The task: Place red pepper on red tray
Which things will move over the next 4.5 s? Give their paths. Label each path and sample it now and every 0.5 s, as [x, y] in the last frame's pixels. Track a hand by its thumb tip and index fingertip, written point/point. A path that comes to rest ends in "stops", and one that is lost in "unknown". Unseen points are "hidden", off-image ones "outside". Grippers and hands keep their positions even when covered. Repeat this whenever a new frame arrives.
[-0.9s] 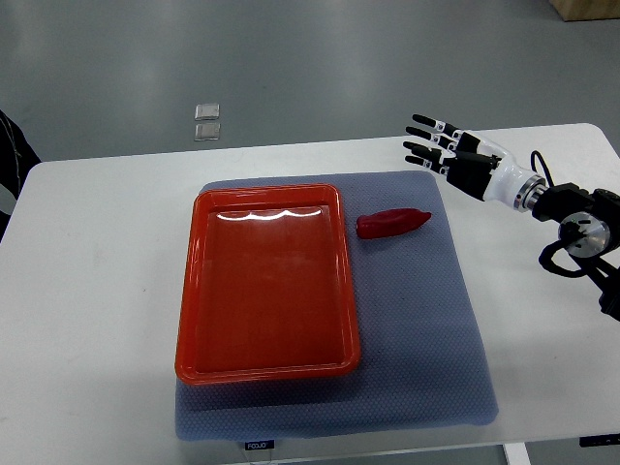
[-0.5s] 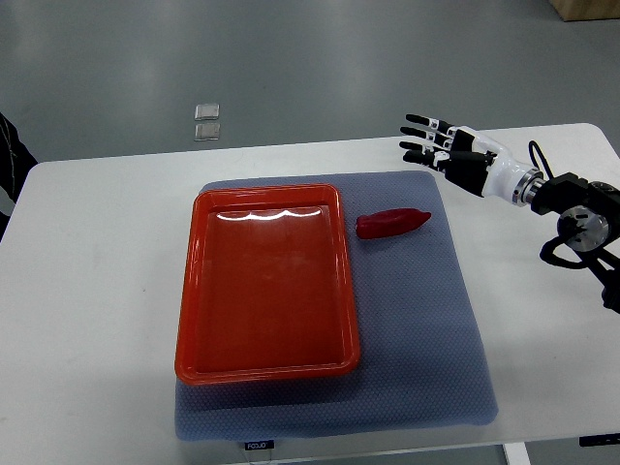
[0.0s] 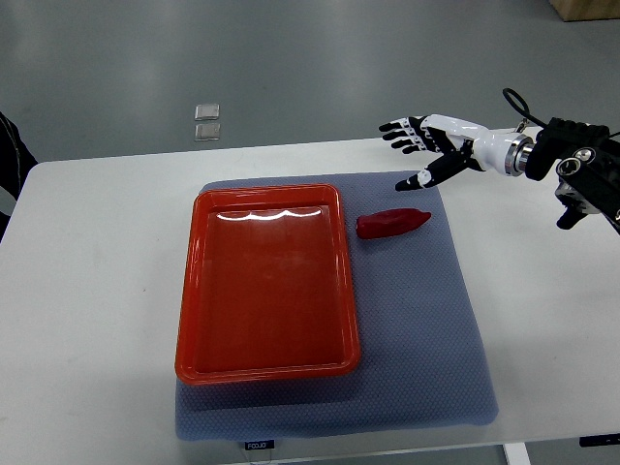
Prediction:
red pepper: [391, 223] [391, 223] [391, 223] [388, 223] [368, 213] [321, 223] [261, 264] [253, 267] stops
black and white robot hand: [396, 187]/[380, 128] [411, 232]/[373, 183] [408, 232]/[374, 198] [403, 231]/[377, 207] [384, 218]/[360, 199] [339, 225]/[311, 208] [285, 254]/[259, 236] [306, 213]/[292, 170] [346, 184]/[341, 134] [395, 164]/[397, 120]

